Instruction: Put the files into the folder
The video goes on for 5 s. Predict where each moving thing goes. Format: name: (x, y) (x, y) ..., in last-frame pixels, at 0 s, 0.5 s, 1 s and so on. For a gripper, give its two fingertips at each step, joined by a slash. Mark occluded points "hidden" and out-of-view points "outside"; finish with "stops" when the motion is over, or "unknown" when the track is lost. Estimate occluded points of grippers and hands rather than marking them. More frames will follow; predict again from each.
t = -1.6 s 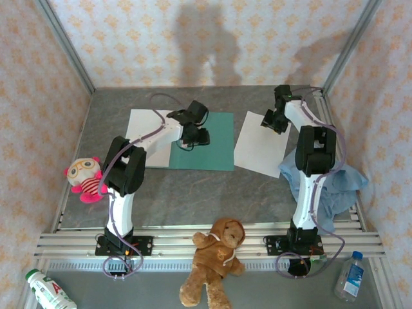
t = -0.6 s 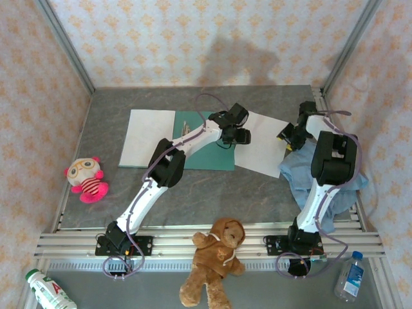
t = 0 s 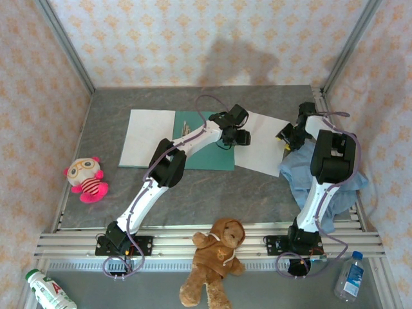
white paper sheet: (263, 144) (262, 142) (261, 141) (260, 139) (259, 138) (257, 136) (254, 135) (254, 136) (241, 128) (233, 126) (239, 117)
robot's left gripper: (235, 142)/(246, 142) (235, 142)/(246, 142) (235, 142)/(249, 142) (237, 142)/(251, 140) (237, 142)/(252, 140) (237, 142)/(251, 140) (237, 142)/(245, 140) (242, 144)/(247, 142) (235, 134)/(239, 131) (233, 132)/(237, 128) (234, 122)/(237, 118)
robot's right gripper: (278, 140)/(285, 146) (277, 139)/(283, 145) (277, 138)/(282, 144) (276, 137)/(282, 142) (274, 135)/(280, 141) (268, 130)/(274, 136) (267, 130)/(272, 136) (276, 126)/(280, 134) (268, 136)/(270, 147) (256, 139)/(257, 154) (254, 127)/(252, 145)

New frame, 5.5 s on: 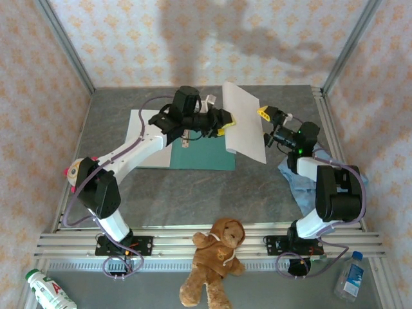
white paper sheet: (243, 122) (235, 126) (233, 128) (230, 130) (231, 130) (230, 128) (224, 124) (201, 116) (198, 131) (203, 133) (204, 134)
robot's left gripper: (232, 126)/(235, 122) (220, 131)/(224, 128) (216, 135)/(219, 132) (213, 134)/(217, 131) (214, 134)/(217, 131) (210, 135)/(219, 128) (171, 145)/(185, 137) (149, 157)/(163, 149) (147, 161)/(161, 153) (148, 163)/(161, 156) (149, 164)/(162, 157)
robot's right gripper: (257, 112)/(250, 130) (254, 112)/(247, 127) (243, 123)/(241, 133) (242, 128)/(241, 135) (241, 130)/(241, 134) (241, 130)/(241, 130) (231, 120)/(232, 120) (198, 110)/(198, 110) (212, 130)/(212, 130) (215, 131)/(215, 131) (218, 133)/(218, 133)

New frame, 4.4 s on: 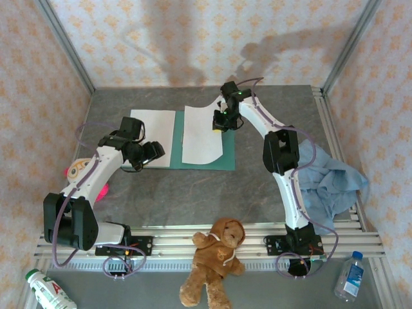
white paper sheet: (203, 133) (204, 134) (206, 134) (207, 135) (206, 134) (206, 134) (205, 136) (205, 137) (206, 139) stops
robot's right gripper: (215, 131)/(215, 131) (217, 132)/(217, 132) (220, 134)/(220, 134) (219, 132)/(219, 132) (218, 132)/(219, 132) (218, 130)/(218, 130) (216, 131)/(216, 131) (217, 134)/(217, 134) (217, 135)/(217, 135) (213, 135)/(221, 136) (214, 135)/(221, 137)

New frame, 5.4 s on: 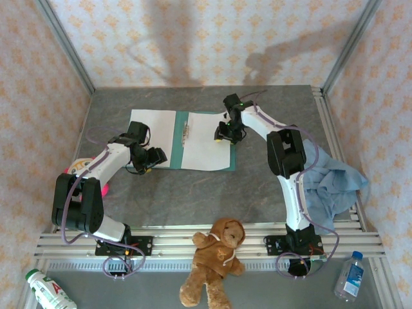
robot's left gripper: (151, 168)/(163, 161) (151, 168)/(163, 161) (151, 168)/(163, 161) (151, 168)/(163, 161) (156, 155)/(169, 149) (159, 157)/(170, 152) (159, 157)/(171, 152) (159, 157)/(171, 152) (159, 156)/(171, 152) (159, 156)/(171, 151) (159, 144)/(171, 139)
robot's right gripper: (218, 141)/(225, 143) (218, 133)/(226, 135) (224, 129)/(232, 132) (226, 131)/(234, 133) (211, 134)/(218, 137) (206, 138)/(214, 140) (207, 139)/(215, 141) (209, 140)/(216, 142) (209, 140)/(217, 142) (208, 135)/(216, 137) (211, 132)/(219, 134)

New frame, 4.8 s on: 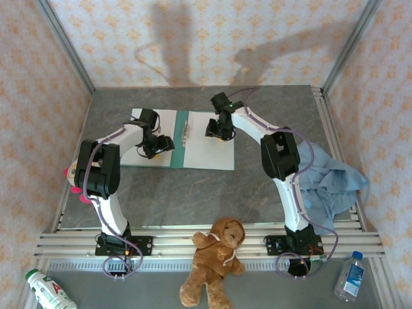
robot's left gripper: (159, 154)/(171, 150) (161, 123)/(173, 119) (178, 116)/(190, 114) (183, 118)/(194, 116) (184, 120)/(196, 118) (186, 121)/(198, 119) stops
robot's right gripper: (209, 136)/(217, 138) (220, 126)/(228, 129) (227, 137)/(235, 139) (228, 142)/(235, 145) stops

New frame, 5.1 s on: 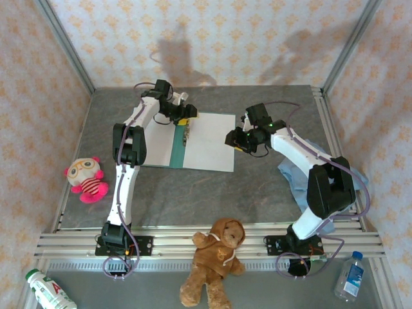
robot's left gripper: (189, 121)/(198, 117) (189, 117)/(198, 113) (189, 121)/(197, 116) (187, 125)/(195, 120) (170, 123)/(183, 118) (155, 151)/(166, 147) (156, 157)/(165, 154) (166, 160)/(176, 158) (166, 154)/(176, 152) (173, 127)/(182, 126) (141, 152)/(149, 149)
robot's right gripper: (227, 143)/(235, 146) (227, 143)/(235, 147) (227, 144)/(235, 147) (227, 145)/(235, 148) (228, 146)/(235, 149) (227, 147)/(235, 151) (228, 147)/(235, 151) (229, 148)/(237, 152) (230, 148)/(238, 152) (230, 149)/(238, 153) (209, 132)/(216, 134)

